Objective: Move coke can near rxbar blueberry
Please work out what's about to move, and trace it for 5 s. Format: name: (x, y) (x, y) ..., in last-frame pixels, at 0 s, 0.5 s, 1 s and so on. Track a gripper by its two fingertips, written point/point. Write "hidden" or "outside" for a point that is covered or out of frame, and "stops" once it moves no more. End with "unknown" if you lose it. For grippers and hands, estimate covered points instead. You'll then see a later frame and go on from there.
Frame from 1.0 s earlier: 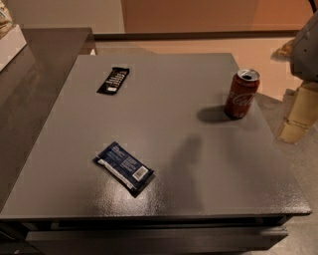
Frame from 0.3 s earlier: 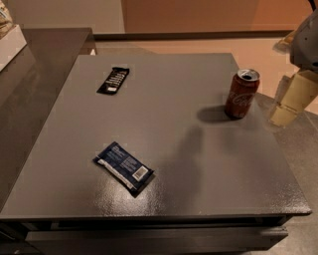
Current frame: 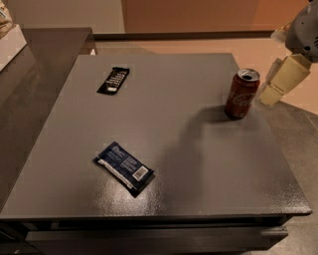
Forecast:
red coke can: (242, 94) (242, 94) (242, 94) (242, 94) (241, 94) (241, 94) (239, 96) (235, 98) (229, 99) (202, 109) (176, 119)
robot gripper: (259, 104)/(273, 36) (250, 93)/(271, 35) (247, 96)/(266, 47) (244, 98)/(261, 60) (241, 101)/(255, 69) (238, 103)/(247, 76) (234, 102)/(242, 83) (230, 104)/(239, 86) (225, 105)/(232, 87) (200, 117)/(205, 94) (175, 128)/(177, 102)

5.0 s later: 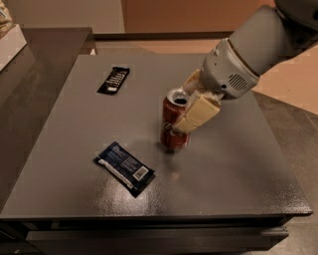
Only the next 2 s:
red coke can: (176, 119) (164, 130) (160, 131) stops
robot gripper: (175, 128)/(177, 102) (163, 139)/(163, 111) (158, 140)/(158, 112) stops

